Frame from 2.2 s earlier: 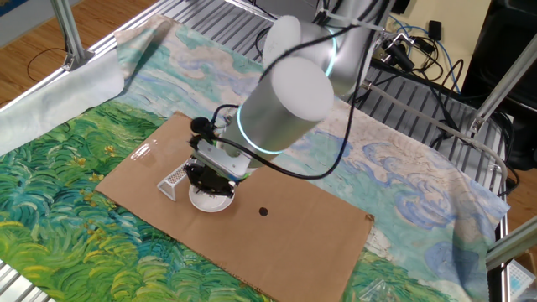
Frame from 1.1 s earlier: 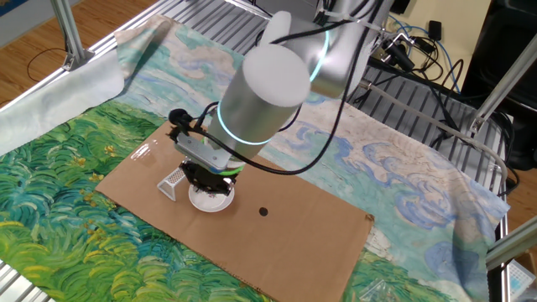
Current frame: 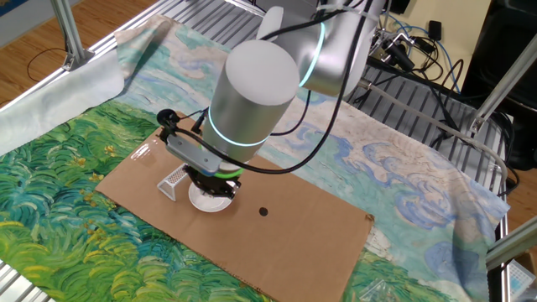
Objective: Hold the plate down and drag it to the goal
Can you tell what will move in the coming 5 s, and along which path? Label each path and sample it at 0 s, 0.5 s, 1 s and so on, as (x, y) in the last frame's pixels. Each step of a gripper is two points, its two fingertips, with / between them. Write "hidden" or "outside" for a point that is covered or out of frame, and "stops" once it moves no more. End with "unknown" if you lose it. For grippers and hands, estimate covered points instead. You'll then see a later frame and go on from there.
gripper: (206, 191)/(206, 191) (217, 193)/(217, 193) (228, 195)/(228, 195) (233, 199)/(233, 199) (237, 201)/(237, 201) stops

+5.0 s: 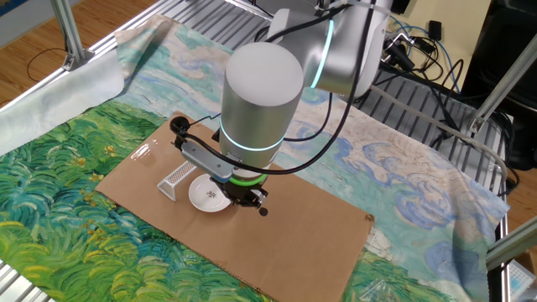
small white plate: (211, 193) (209, 191) (206, 189) (204, 188) (202, 187) (200, 186) stops
gripper: (237, 201)/(237, 201) (235, 201)/(235, 201) (231, 199)/(231, 199) (228, 198)/(228, 198) (226, 196)/(226, 196) (225, 195)/(225, 195) (222, 194)/(222, 194) (224, 195)/(224, 195) (222, 193)/(222, 193) (219, 190)/(219, 190) (213, 189)/(213, 189)

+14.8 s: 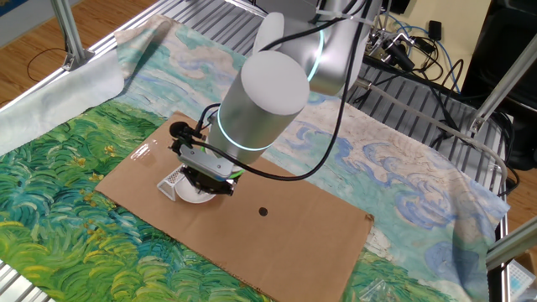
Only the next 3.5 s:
gripper: (201, 189)/(201, 189) (201, 189)/(201, 189) (202, 189)/(202, 189) (206, 189)/(206, 189) (211, 190)/(211, 190) (223, 191)/(223, 191) (235, 197)/(235, 197) (243, 201)/(243, 201)

